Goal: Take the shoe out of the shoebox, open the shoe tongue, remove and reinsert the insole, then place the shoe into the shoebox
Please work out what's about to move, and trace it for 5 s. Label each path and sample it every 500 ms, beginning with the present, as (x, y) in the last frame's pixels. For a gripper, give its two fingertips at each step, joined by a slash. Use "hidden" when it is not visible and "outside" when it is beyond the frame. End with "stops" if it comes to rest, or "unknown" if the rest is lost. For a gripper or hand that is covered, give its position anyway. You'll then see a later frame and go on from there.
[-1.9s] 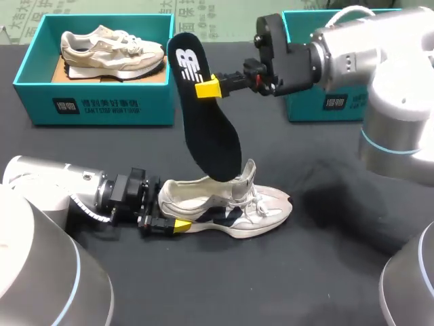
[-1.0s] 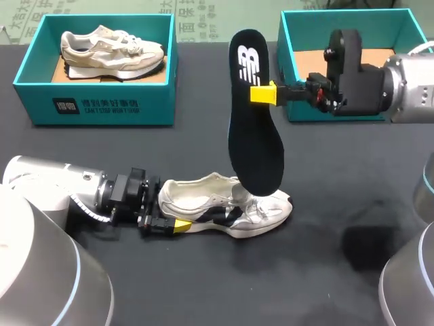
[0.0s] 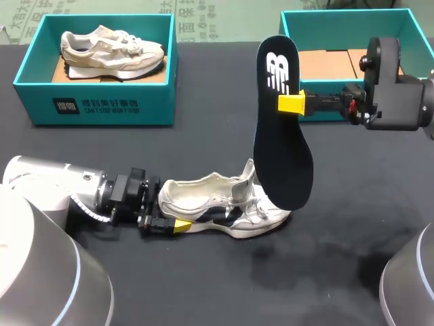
robot's left gripper: (195, 195)/(191, 222) (195, 195)/(191, 222) (188, 192)/(184, 223) (176, 190)/(172, 221) (175, 188)/(170, 219) (169, 185)/(160, 214) (168, 184)/(160, 213) (172, 182)/(162, 213) (180, 158)/(170, 188) (196, 155)/(189, 185) (208, 156)/(202, 185)

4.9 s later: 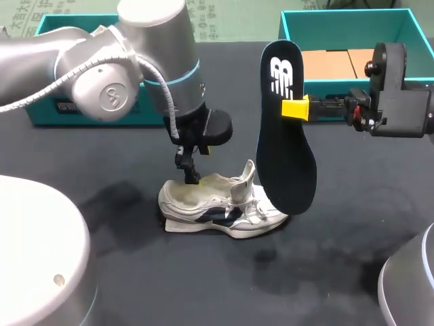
white sneaker with dark logo: (224, 206) (224, 206) (224, 206) (222, 203) (218, 196) (214, 197) (209, 203) (211, 208) (216, 208) stops
robot's left gripper: (205, 154)/(198, 184) (217, 164)/(211, 193) (218, 179)/(216, 193) (218, 186)/(218, 187) (214, 174)/(214, 175) (212, 172)/(211, 173) (215, 181)/(214, 181) (220, 187)/(218, 187) (227, 192)/(226, 192) (243, 190)/(230, 190) (260, 150)/(223, 156)

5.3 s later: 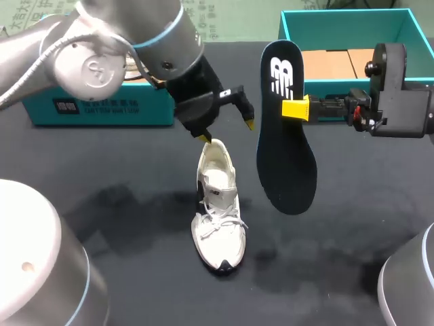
black and blue insole: (285, 132) (285, 132) (285, 132) (285, 132) (286, 132) (286, 126) (274, 115) (259, 113) (249, 113) (238, 113) (225, 115)
robot's left gripper: (249, 126)/(212, 138) (237, 132)/(206, 146) (230, 115)/(214, 131) (224, 102)/(215, 128) (215, 97)/(209, 125) (204, 88)/(200, 117) (203, 87)/(199, 115) (203, 86)/(199, 115) (203, 86)/(199, 115) (202, 83)/(201, 115) (215, 85)/(213, 114)
robot's right gripper: (283, 106)/(283, 105) (283, 106)/(283, 105) (283, 106)/(283, 105) (283, 106)/(283, 105) (283, 106)/(283, 105) (283, 95)/(283, 95) (271, 83)/(271, 84) (255, 80)/(255, 81) (244, 80)/(244, 82) (238, 77)/(238, 80) (223, 82)/(223, 84)

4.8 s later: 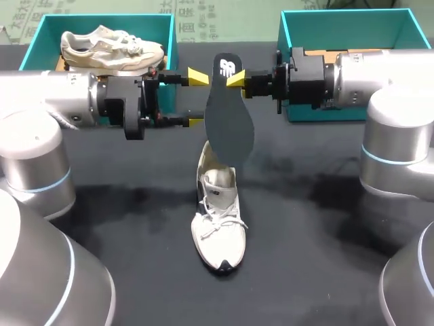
black and blue insole: (229, 114) (220, 117) (221, 113) (222, 109) (209, 106) (196, 104) (185, 99) (177, 92) (181, 95) (189, 105) (196, 112)
robot's left gripper: (208, 81)/(207, 112) (217, 95)/(216, 109) (217, 103)/(217, 107) (218, 104)/(218, 106) (196, 97)/(196, 99) (183, 104)/(183, 107) (178, 96)/(178, 98) (173, 99)/(173, 101) (177, 100)/(177, 101) (183, 101)/(183, 101) (191, 110)/(191, 109)
robot's right gripper: (228, 81)/(228, 83) (220, 84)/(221, 87) (221, 84)/(221, 87) (223, 78)/(224, 86) (239, 69)/(239, 101) stops

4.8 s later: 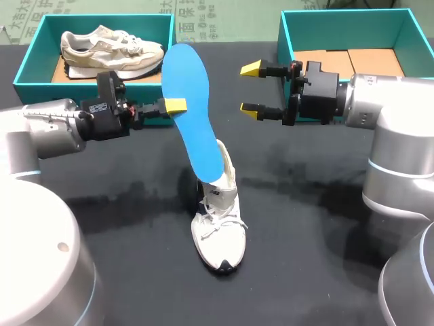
black and blue insole: (192, 110) (203, 115) (214, 119) (220, 120) stops
robot's left gripper: (186, 102)/(186, 102) (199, 107)/(199, 105) (209, 107)/(209, 105) (215, 106)/(215, 104) stops
robot's right gripper: (242, 70)/(242, 103) (242, 70)/(242, 103) (244, 72)/(250, 102) (250, 66)/(264, 96) (240, 56)/(267, 83) (213, 61)/(253, 78) (194, 75)/(239, 80) (187, 80)/(233, 77) (194, 72)/(240, 78) (212, 71)/(253, 86) (231, 79)/(267, 100)

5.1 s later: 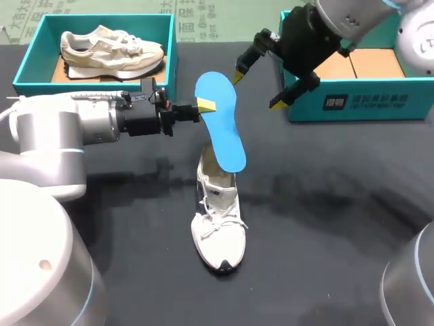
black and blue insole: (220, 120) (220, 120) (212, 106) (204, 88) (198, 72) (194, 64) (191, 67) (190, 85) (198, 91) (201, 96) (199, 98)
robot's left gripper: (216, 106)/(216, 104) (216, 106)/(215, 104) (213, 102)/(213, 100) (201, 81)/(201, 81) (194, 75)/(194, 76) (191, 72)/(191, 74) (188, 73)/(188, 75) (186, 87)/(185, 89) (193, 93)/(193, 95) (192, 94)/(192, 96) (197, 100)/(197, 102)
robot's right gripper: (234, 81)/(268, 104) (240, 83)/(262, 112) (246, 82)/(258, 114) (249, 84)/(257, 116) (249, 85)/(256, 116) (249, 85)/(256, 116) (248, 84)/(256, 116) (249, 85)/(256, 116) (248, 85)/(256, 116) (248, 84)/(256, 116) (232, 93)/(240, 124)

